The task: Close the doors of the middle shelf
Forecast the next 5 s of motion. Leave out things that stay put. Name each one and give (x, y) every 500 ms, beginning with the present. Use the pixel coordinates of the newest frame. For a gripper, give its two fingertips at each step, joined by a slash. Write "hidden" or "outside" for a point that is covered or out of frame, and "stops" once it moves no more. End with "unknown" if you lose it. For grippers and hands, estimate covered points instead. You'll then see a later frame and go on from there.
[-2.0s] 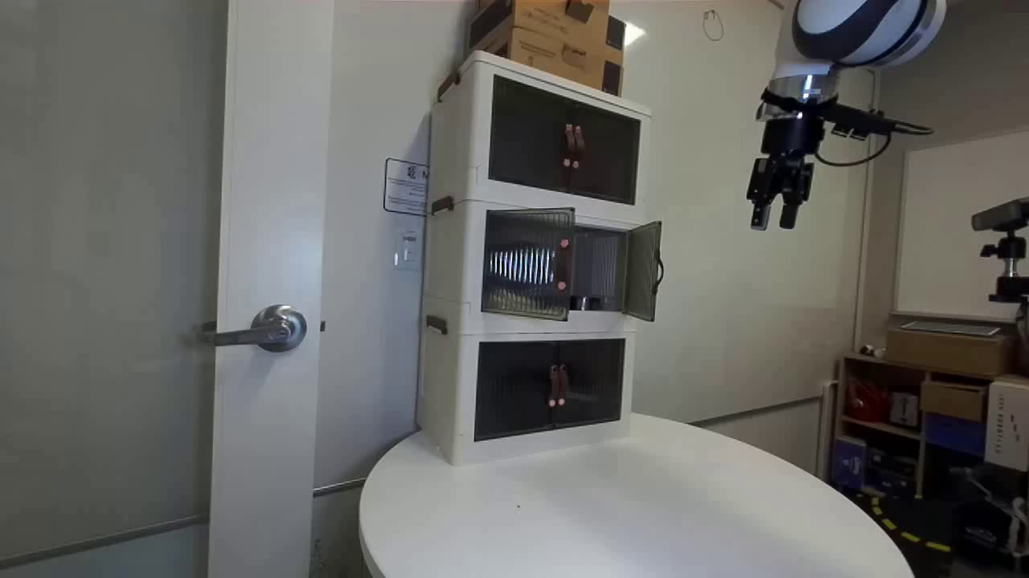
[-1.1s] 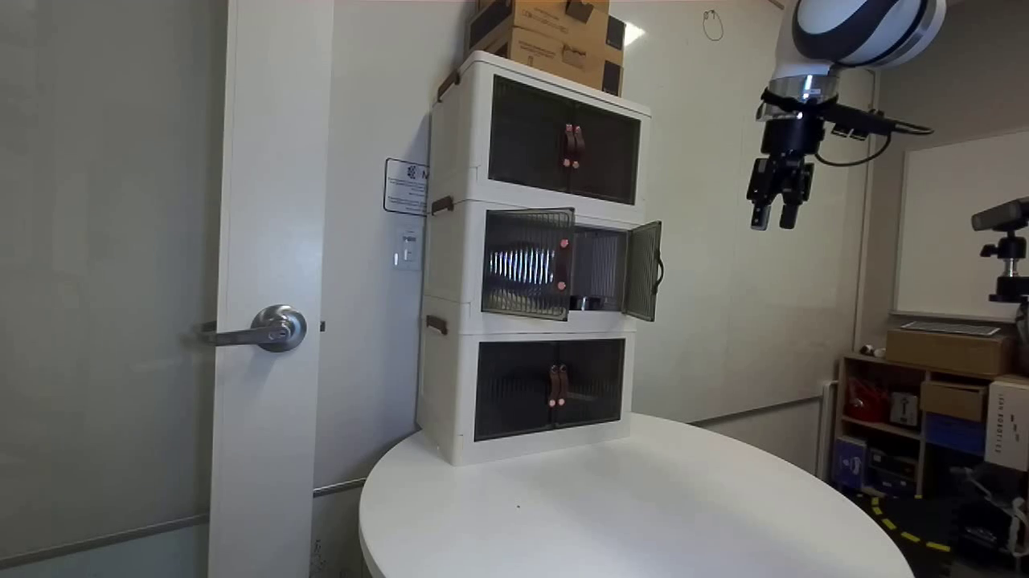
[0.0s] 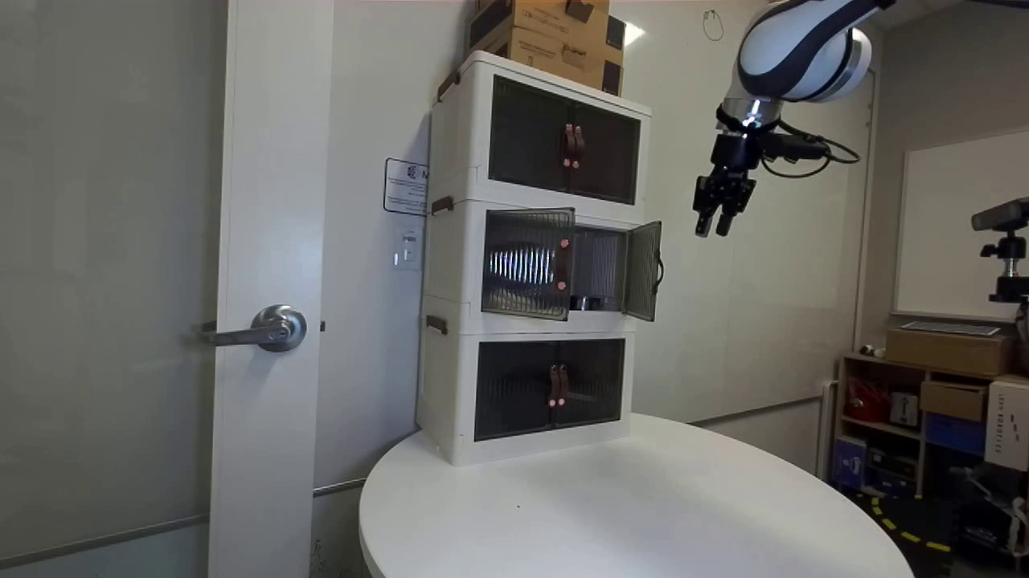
smoky ribbed cabinet door with brown handle: (643, 271) (643, 271) (643, 271) (631, 270) (622, 270) (613, 270) (606, 269) stops
gripper: (722, 234)/(702, 236) (691, 242)/(688, 243) (668, 252)/(668, 252) (641, 250)/(641, 250) (606, 232)/(606, 232) (604, 247)/(603, 247) (604, 257)/(604, 257) (597, 250)/(596, 250) (592, 250)/(591, 250) (598, 259)/(592, 258) (665, 253)/(642, 254)

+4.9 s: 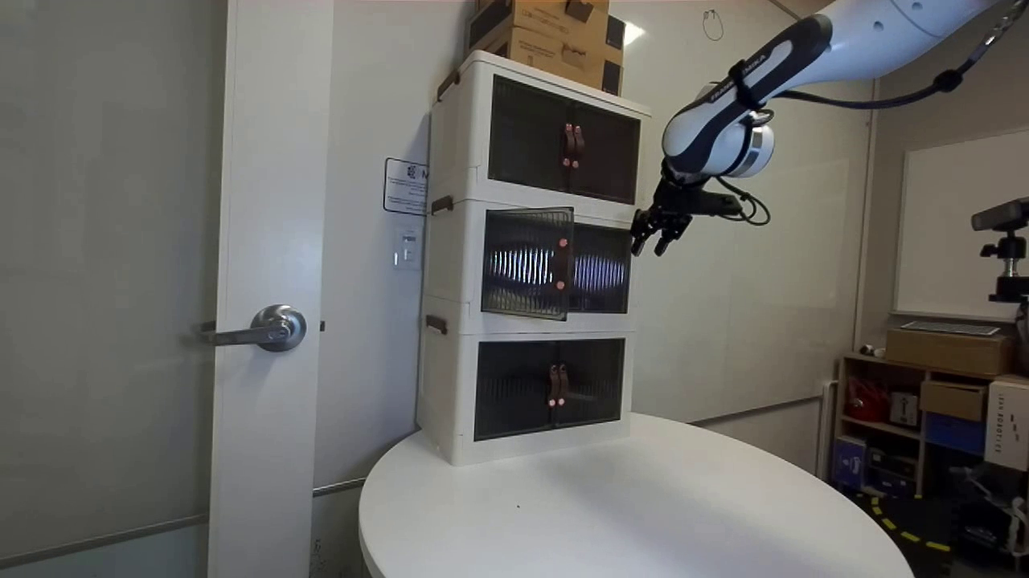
gripper: (656, 254)/(636, 255) (704, 247)/(675, 253) (749, 219)/(722, 220) (712, 186)/(668, 181) (646, 186)/(588, 188) (593, 214)/(547, 220) (556, 234)/(544, 236) (536, 246)/(535, 246) (550, 244)/(550, 244) stops

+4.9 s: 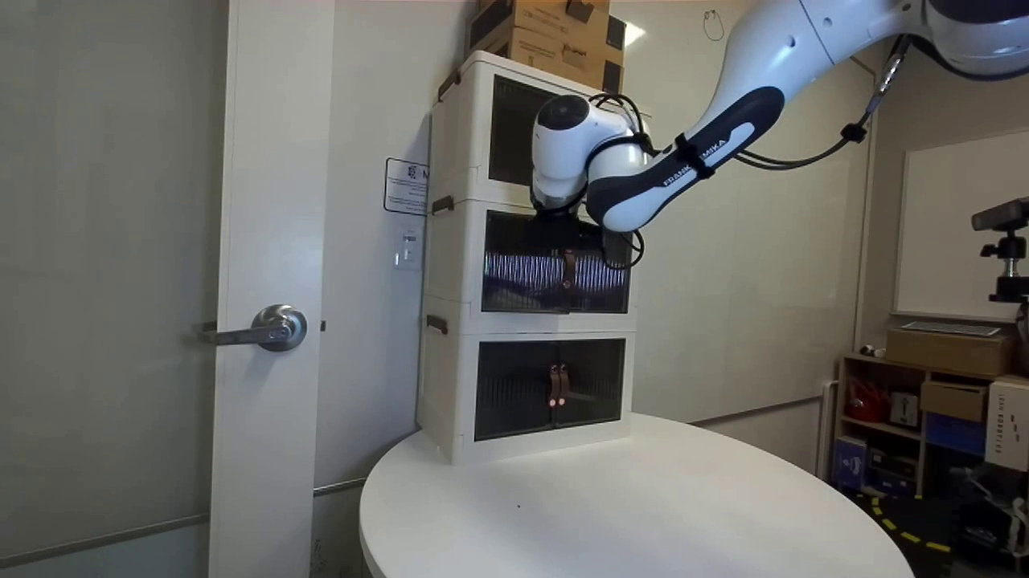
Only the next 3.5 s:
gripper: (554, 251)/(554, 251) (547, 260)/(547, 260) (542, 264)/(541, 264) (566, 268)/(550, 268) (603, 237)/(566, 234) (666, 214)/(626, 212) (757, 207)/(718, 213) (808, 204)/(781, 204)

